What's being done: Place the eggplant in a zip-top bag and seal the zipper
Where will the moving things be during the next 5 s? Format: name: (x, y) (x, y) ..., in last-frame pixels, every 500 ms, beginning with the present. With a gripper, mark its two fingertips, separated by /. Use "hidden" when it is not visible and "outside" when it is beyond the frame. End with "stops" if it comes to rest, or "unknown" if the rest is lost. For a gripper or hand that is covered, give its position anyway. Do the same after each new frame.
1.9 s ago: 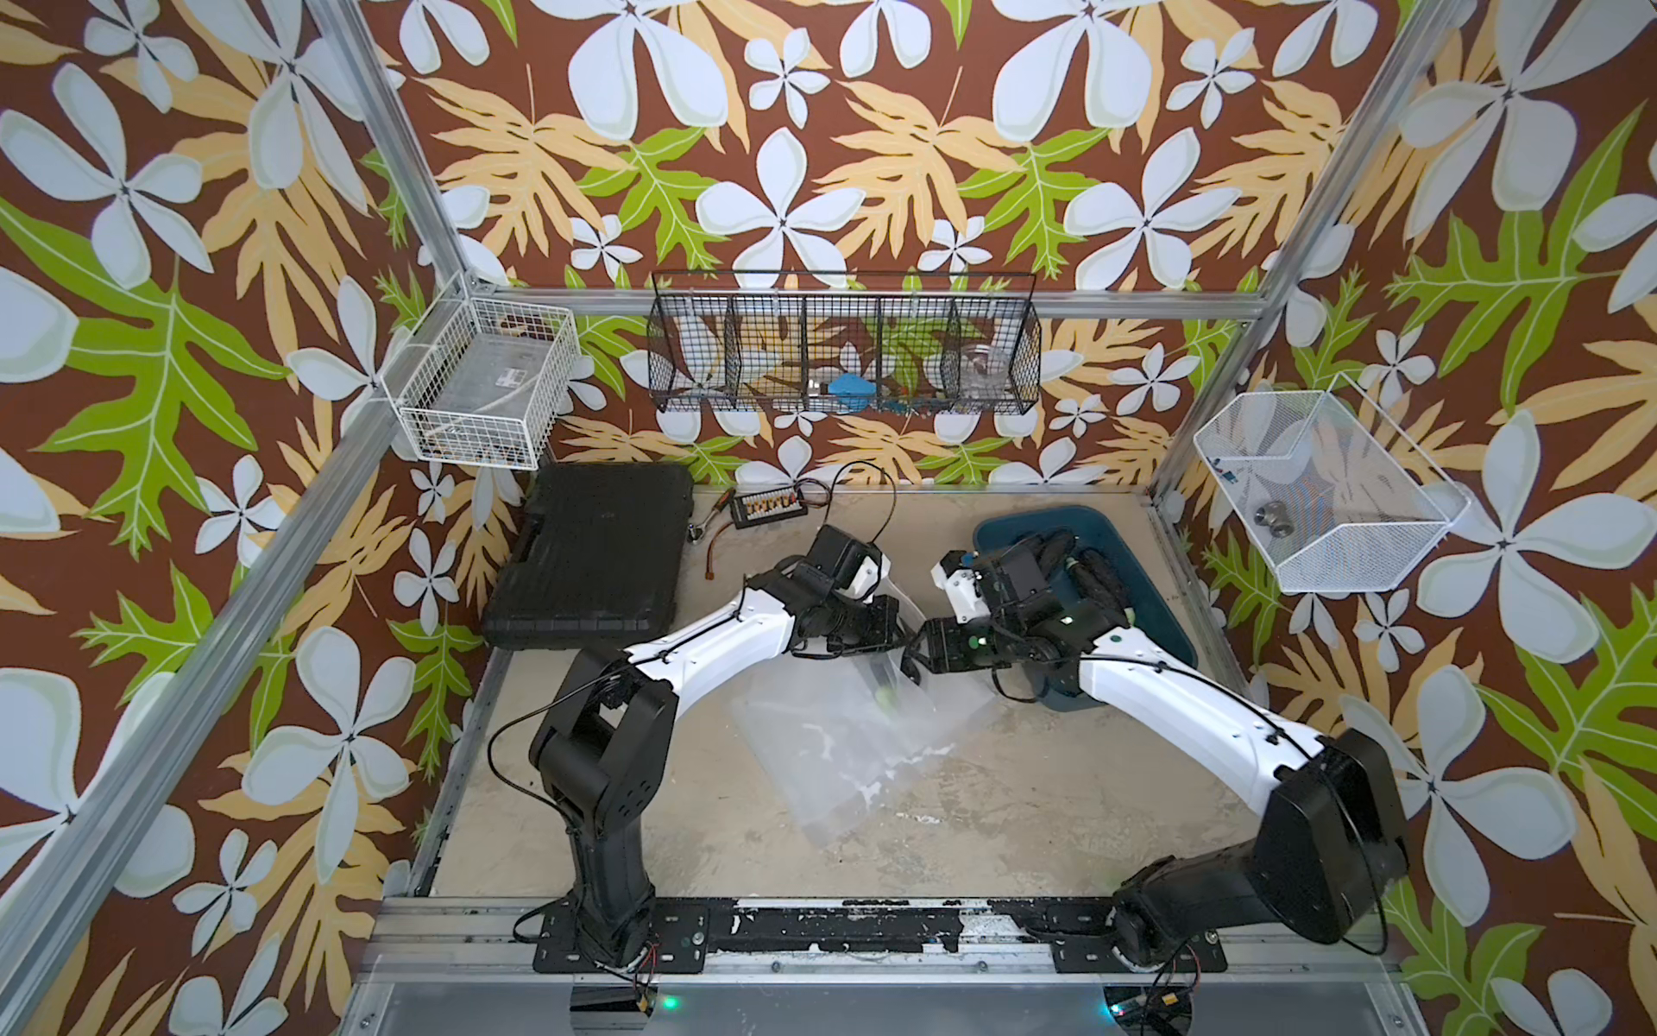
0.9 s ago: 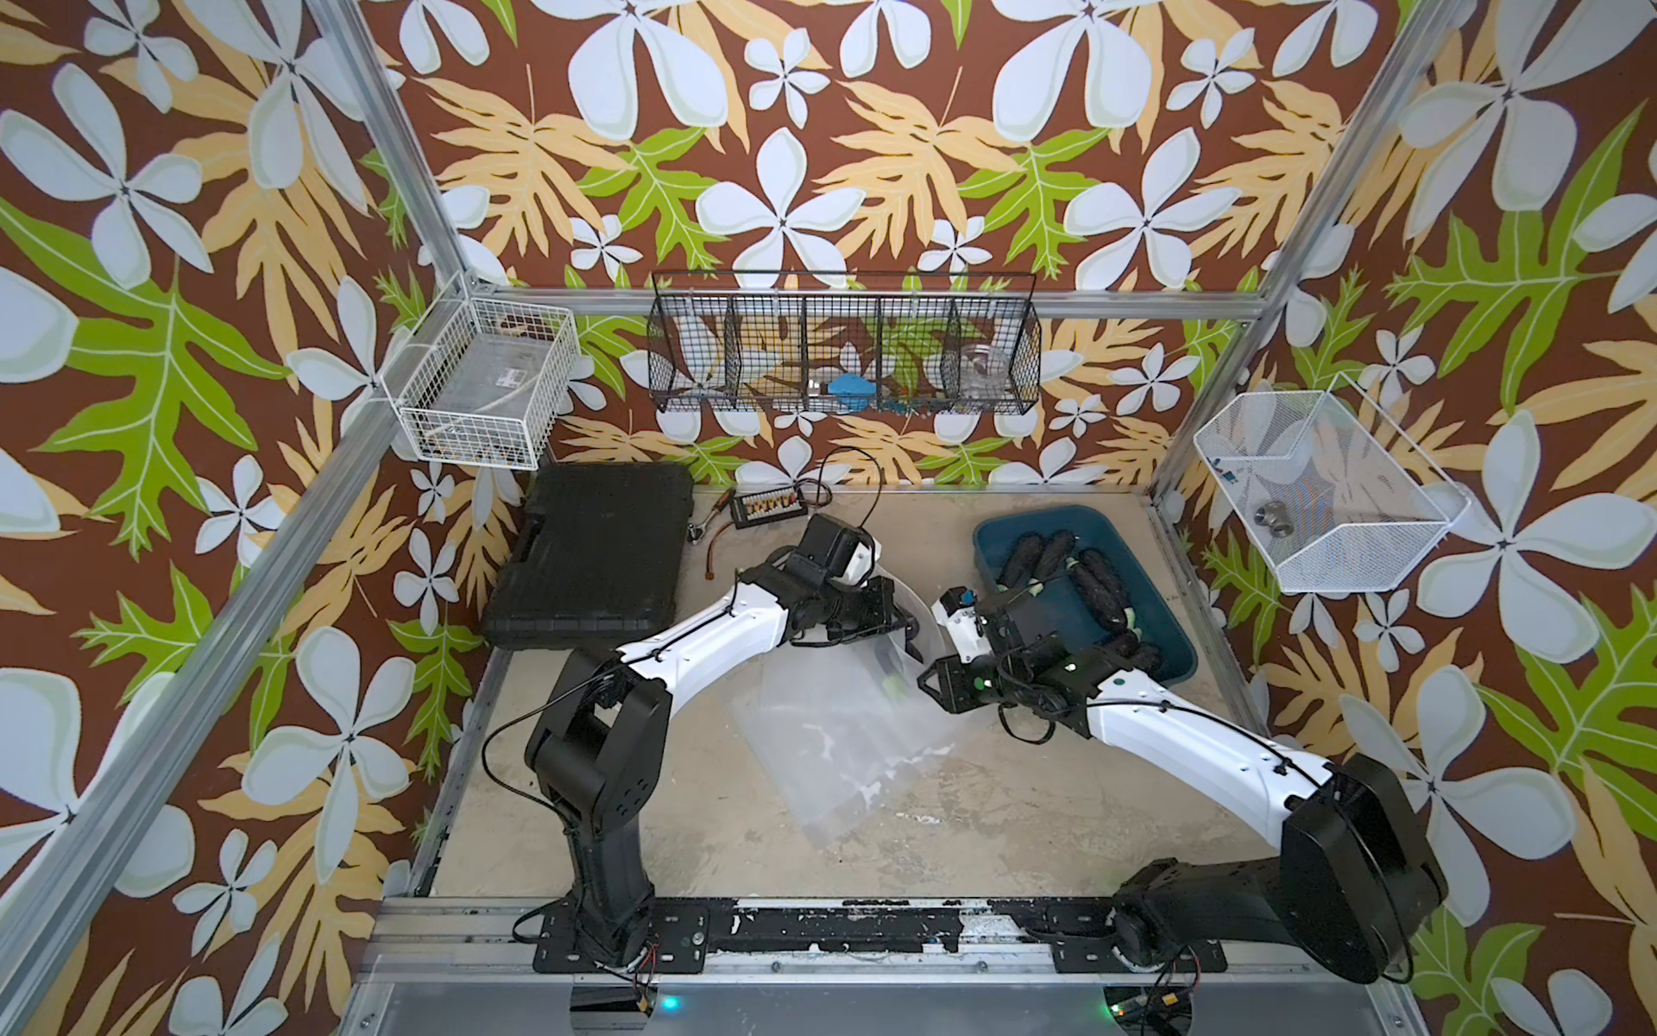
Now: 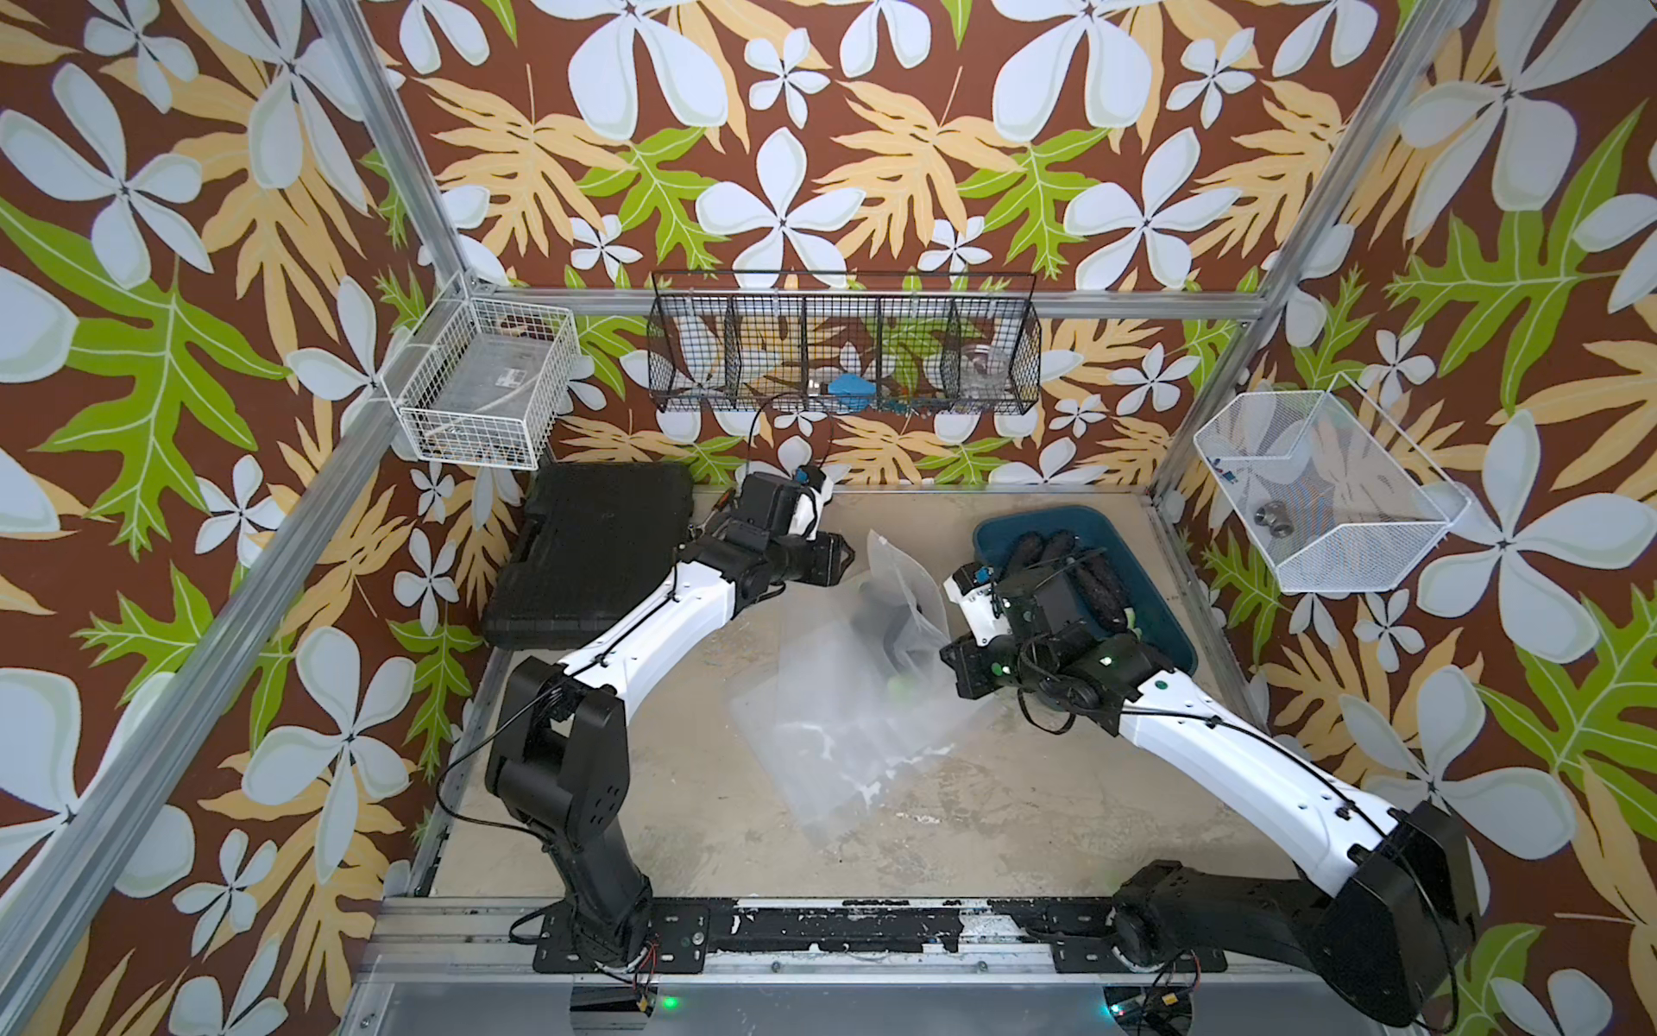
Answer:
clear zip-top bag: (862, 658) (866, 658) (871, 660) (870, 660) (870, 658) (870, 655) (866, 633) (866, 643) (881, 666) (893, 673) (896, 673)
dark purple eggplant: (883, 645) (896, 654) (900, 663) (904, 663) (904, 658) (904, 650) (892, 619) (880, 625) (891, 663) (901, 682) (901, 684)
robot's left gripper: (827, 551)/(851, 555) (846, 547)/(861, 568) (865, 551)/(874, 573) (860, 549)/(870, 572) (869, 561)/(874, 576) (867, 566)/(867, 567) (858, 545)/(858, 545) (851, 572)/(852, 573) (854, 593)/(854, 593) stops
robot's right gripper: (942, 655)/(942, 655) (950, 667)/(950, 667) (950, 666)/(950, 666) (950, 665)/(950, 665) (948, 665)/(948, 665) (961, 656)/(961, 656) (970, 573)/(998, 562) (905, 583)/(919, 561) (867, 587)/(872, 567) (859, 599)/(862, 584) (858, 595)/(858, 593)

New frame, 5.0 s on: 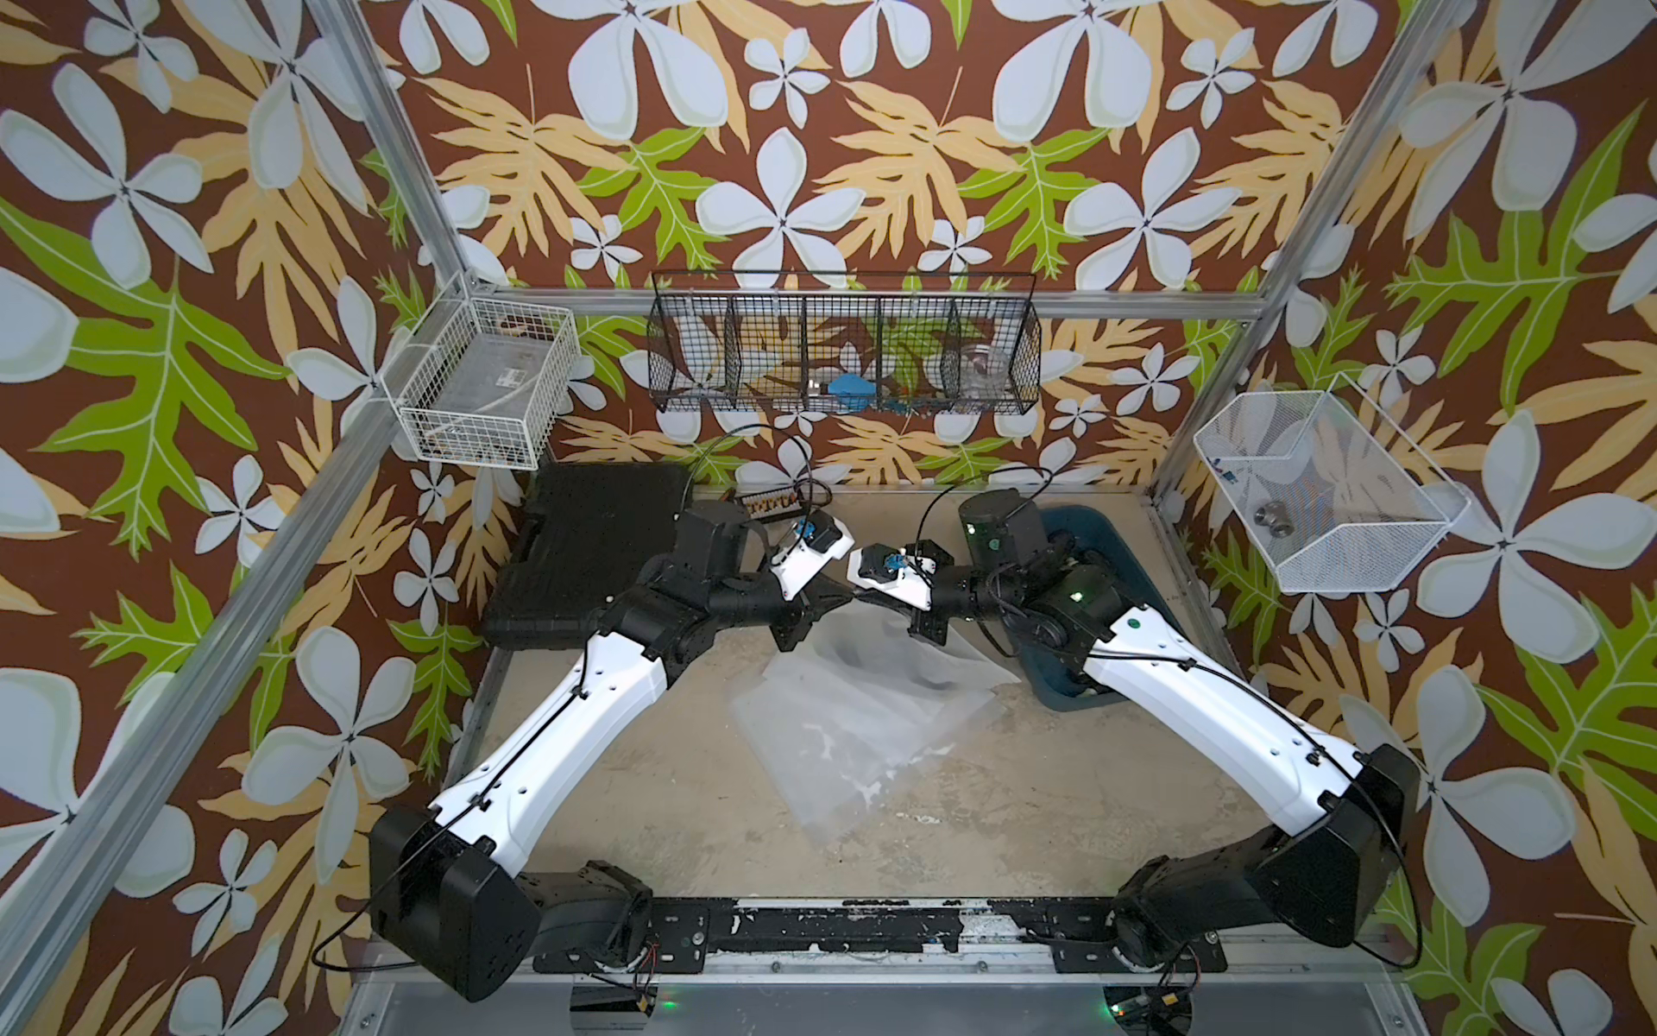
clear zip-top bag: (896, 673) (893, 640) (857, 611) (842, 603) (838, 601) (827, 593) (802, 573) (793, 556) (780, 554) stops
dark purple eggplant: (901, 684) (901, 660) (867, 624) (849, 623) (843, 622) (833, 616) (809, 600) (799, 578) (790, 560) stops
robot's left gripper: (852, 595)/(852, 595) (822, 563)/(823, 563) (785, 537)/(785, 537) (764, 530)/(764, 530) (762, 531)/(762, 531) (763, 528)/(763, 528) (744, 505)/(744, 505) (750, 468)/(751, 468) (730, 453)/(736, 452) (714, 446)/(740, 444) (814, 604)/(836, 606)
robot's right gripper: (858, 595)/(858, 593) (888, 577)/(888, 575) (912, 572)/(912, 571) (925, 569)/(926, 568) (928, 567)/(928, 565) (911, 573)/(919, 559) (902, 536)/(930, 518) (895, 601)/(922, 588) (882, 616)/(907, 602) (894, 641)/(919, 629) (957, 644)/(982, 642)

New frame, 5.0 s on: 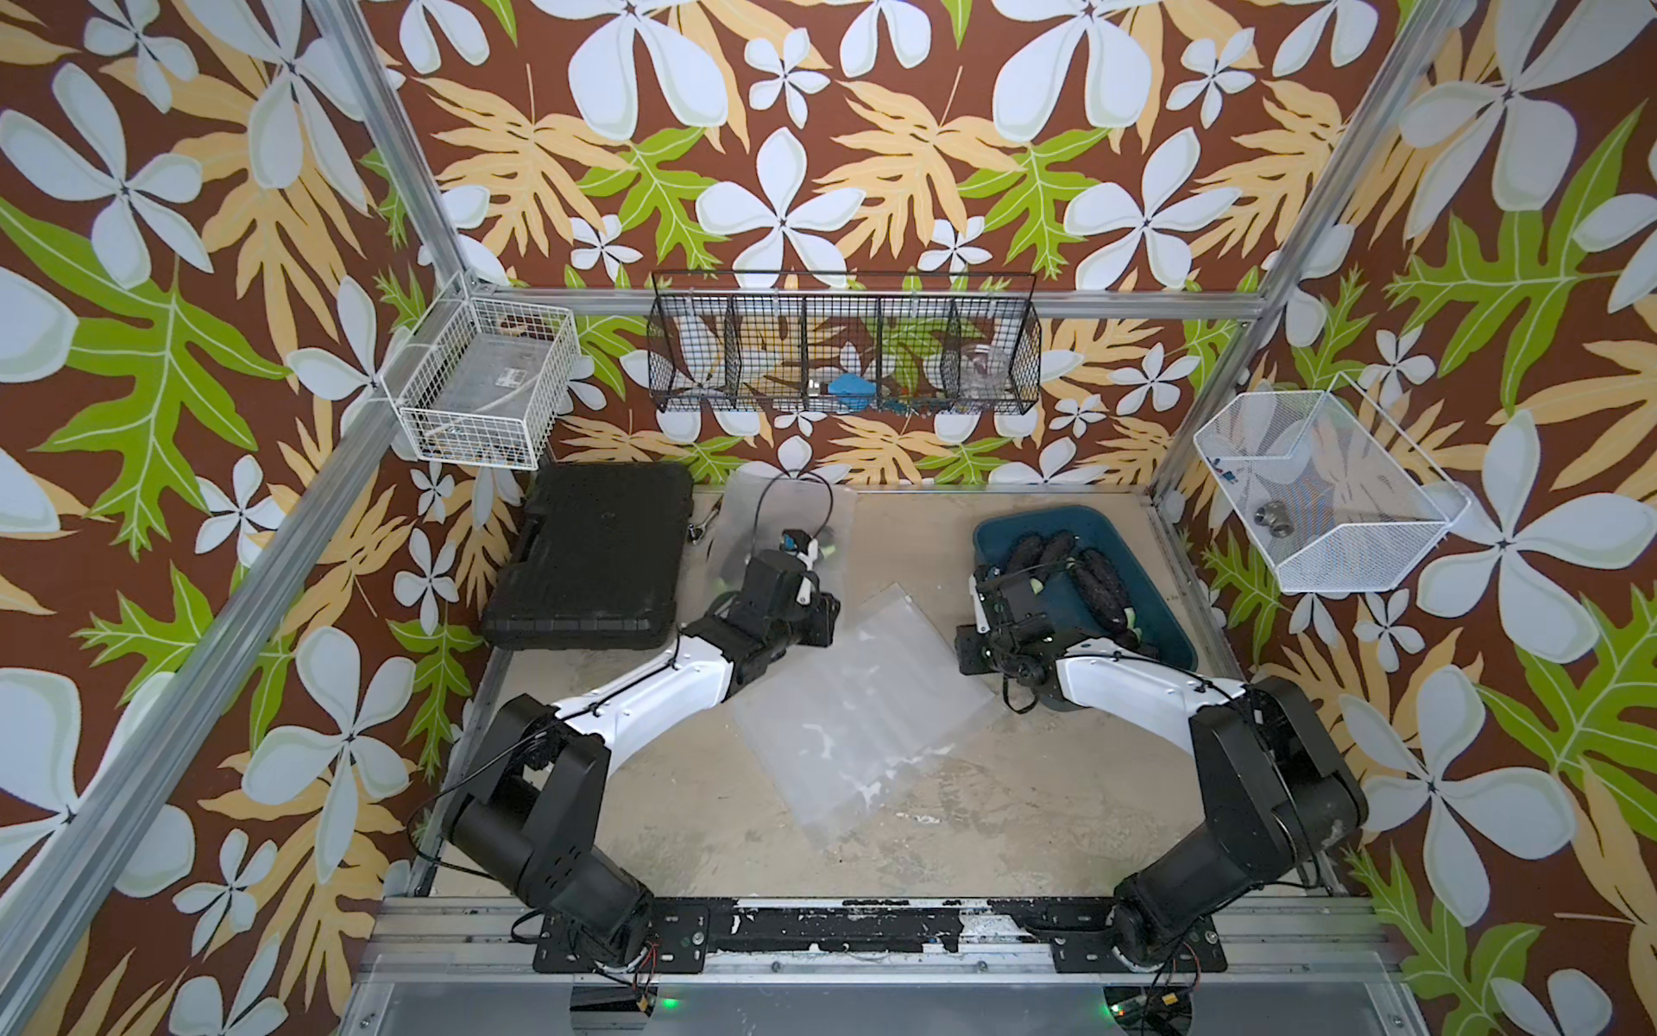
robot's left gripper: (814, 604)/(836, 605) (838, 674)/(855, 677) (841, 680)/(857, 682) (871, 640)/(893, 639) (871, 663)/(890, 661) (877, 665)/(880, 665) (884, 669)/(884, 669) (895, 681)/(895, 681) stops
robot's right gripper: (957, 644)/(982, 642) (953, 667)/(973, 664) (967, 662)/(967, 662) (921, 698)/(921, 698) (901, 703)/(901, 703) (893, 705)/(893, 705) (897, 694)/(912, 687) (907, 643)/(916, 640) (903, 663)/(909, 660) stops

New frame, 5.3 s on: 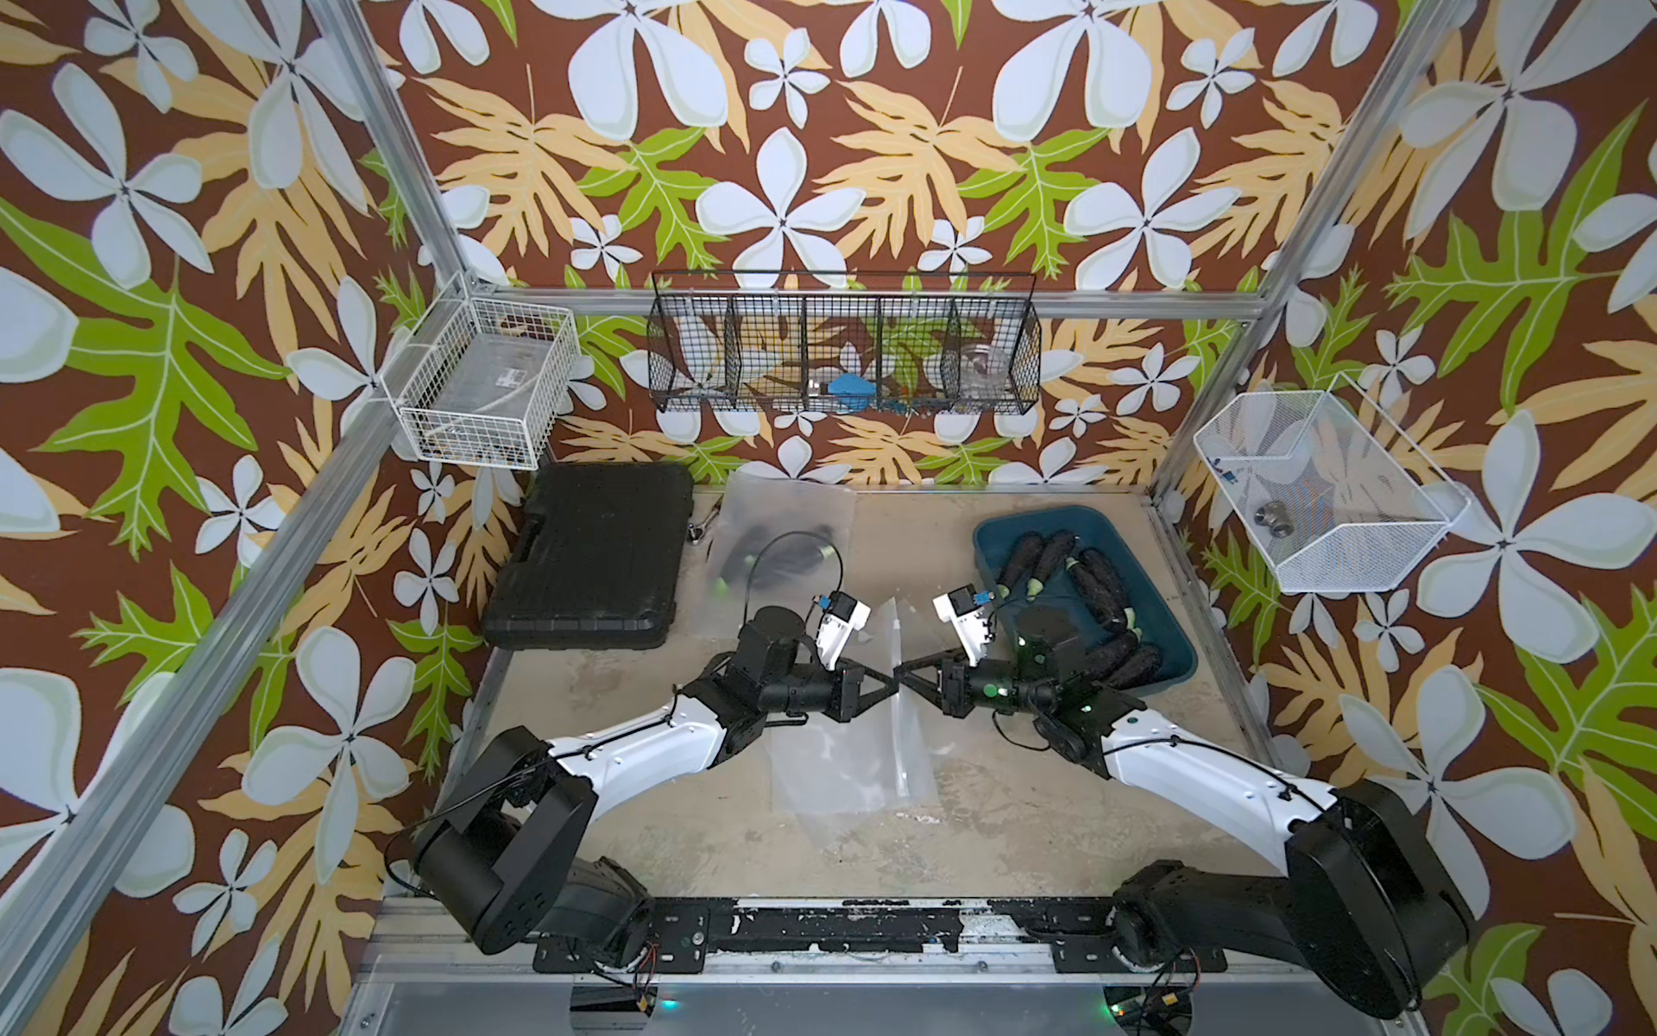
robot's right gripper: (895, 673)/(898, 671) (907, 659)/(913, 656) (906, 661)/(911, 658) (908, 678)/(912, 676) (906, 677)/(908, 675) (903, 678)/(904, 677) (906, 676)/(906, 676) (908, 681)/(908, 681) (910, 744)/(911, 743) stops

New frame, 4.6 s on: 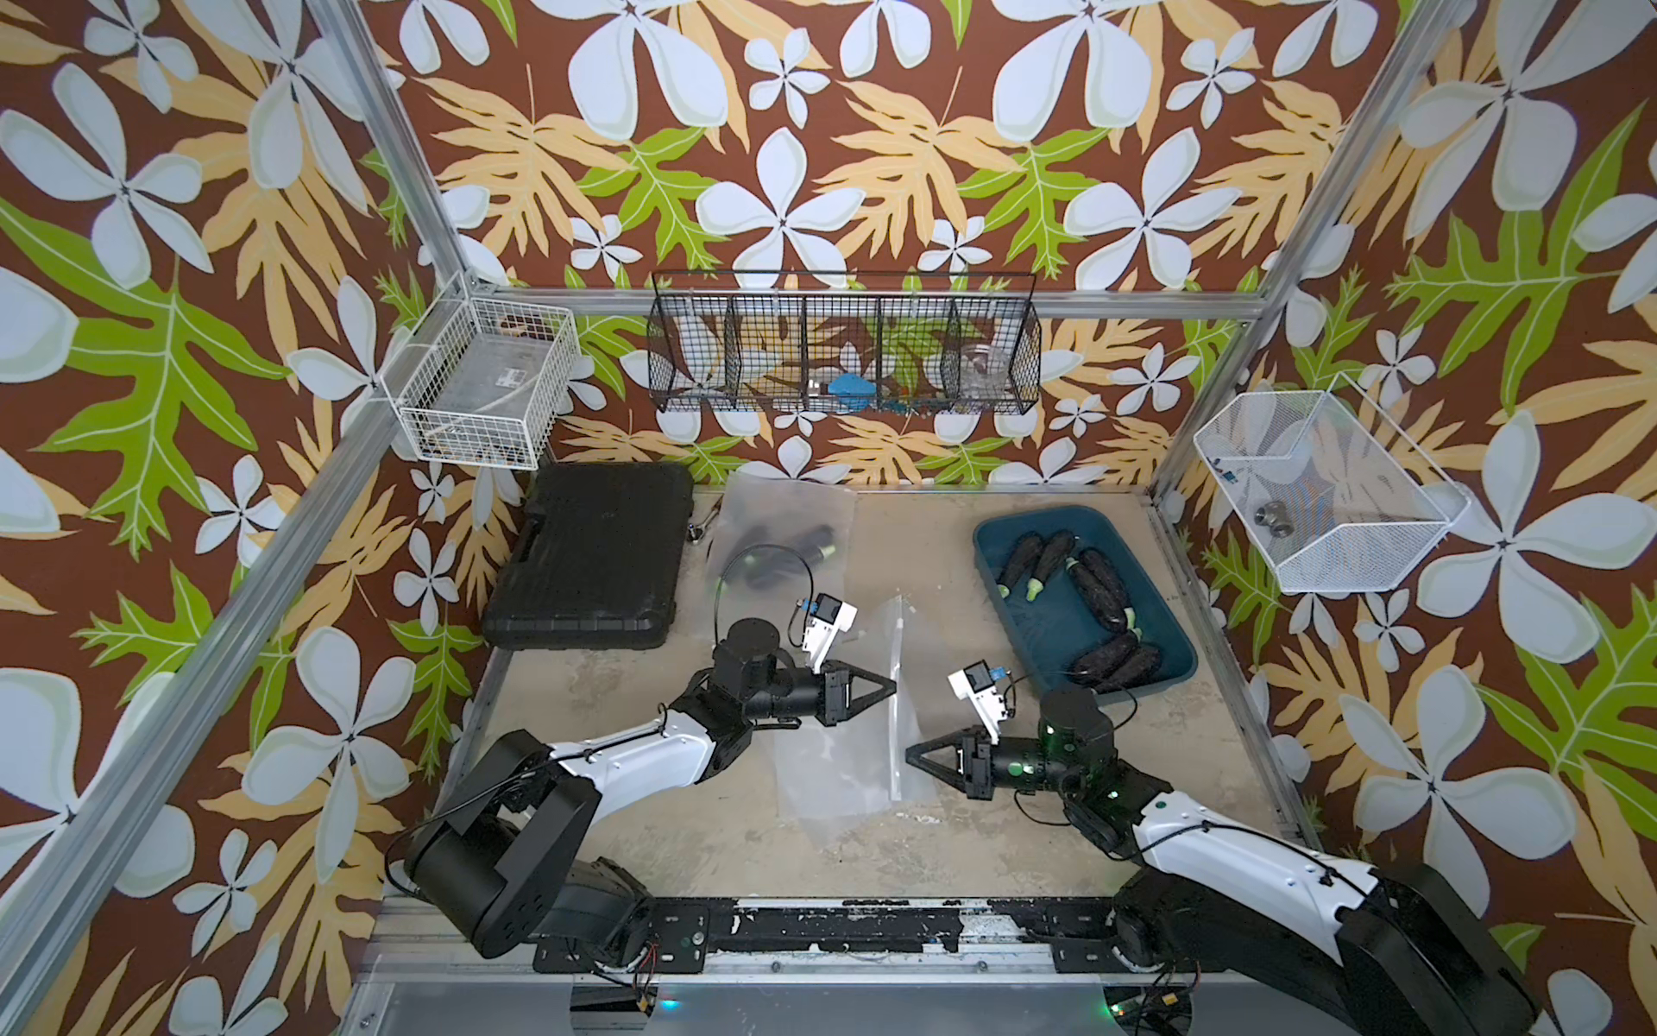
robot's right gripper: (908, 756)/(909, 755) (909, 755)/(910, 754) (910, 755)/(910, 753) (903, 758)/(904, 757) (895, 755)/(896, 754) (891, 749)/(892, 748) (886, 739)/(886, 738) (888, 720)/(888, 720) (876, 706)/(876, 706) stops

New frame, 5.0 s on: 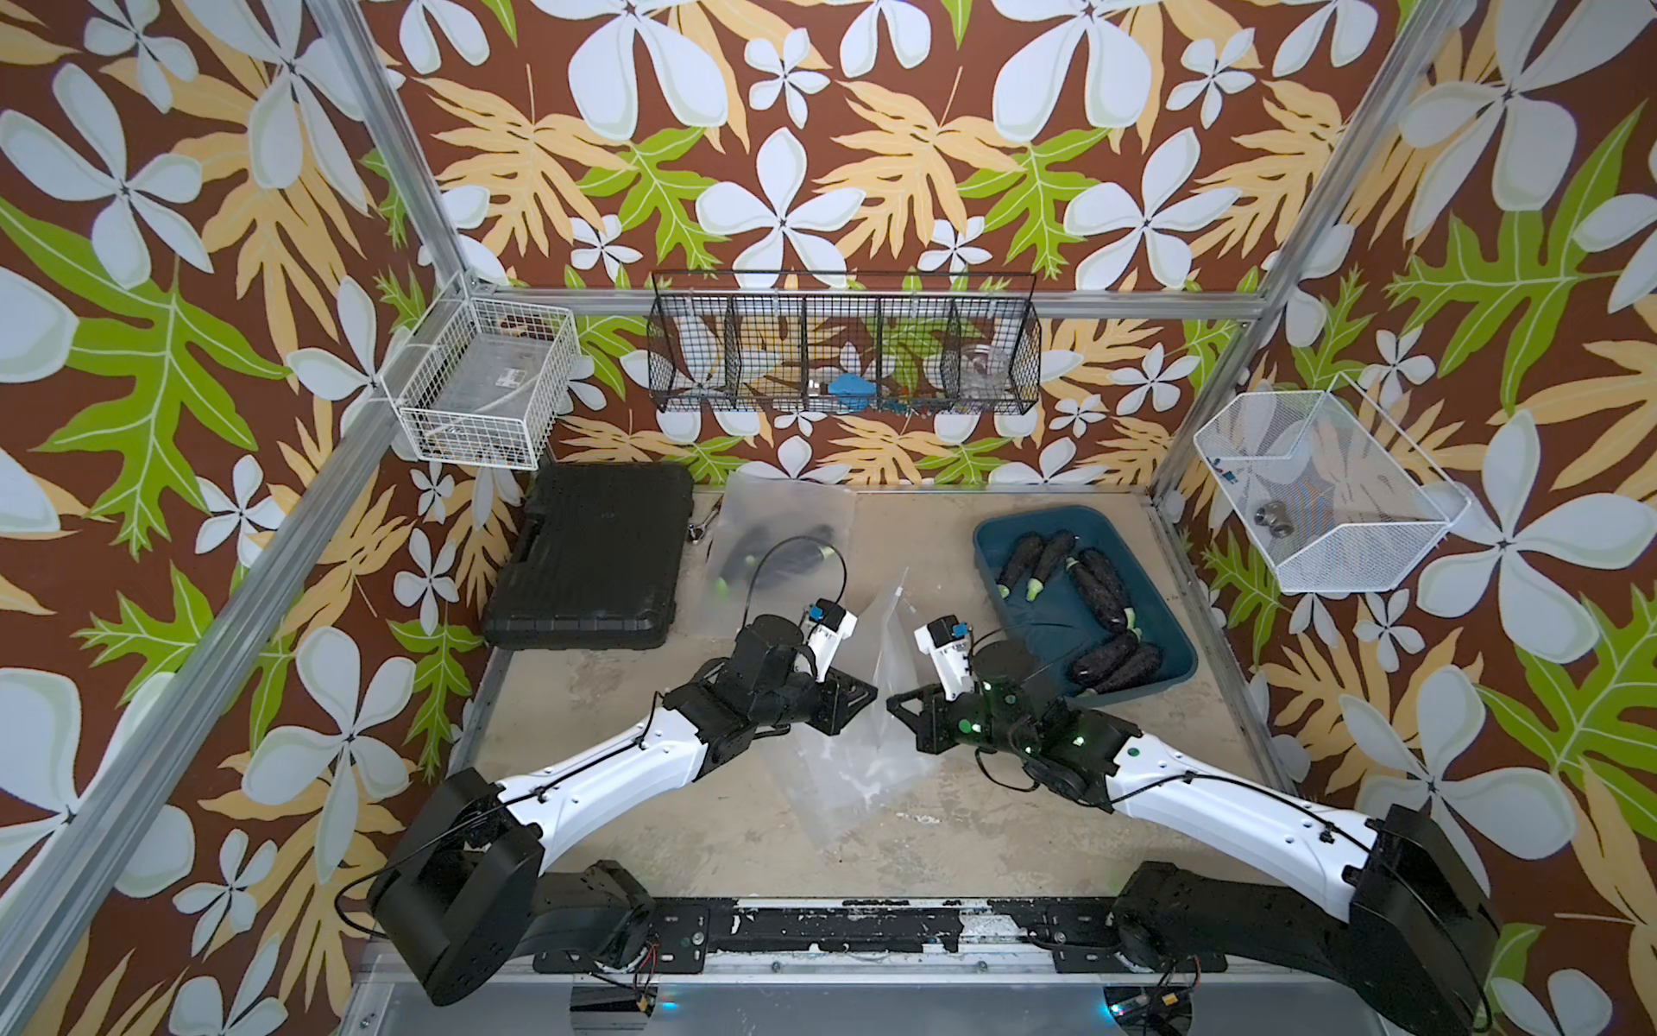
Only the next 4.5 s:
robot's left gripper: (866, 689)/(875, 693) (864, 684)/(875, 688) (870, 680)/(877, 683) (870, 671)/(872, 671) (876, 668)/(876, 668) (879, 673)/(879, 673) (836, 639)/(837, 639) (828, 670)/(828, 670) (842, 669)/(853, 671) (850, 670)/(860, 672)
robot's right gripper: (889, 704)/(889, 704) (888, 711)/(888, 711) (887, 711)/(887, 711) (892, 717)/(892, 717) (904, 671)/(907, 670) (899, 656)/(899, 656) (838, 688)/(838, 688) (866, 693)/(866, 693) stops

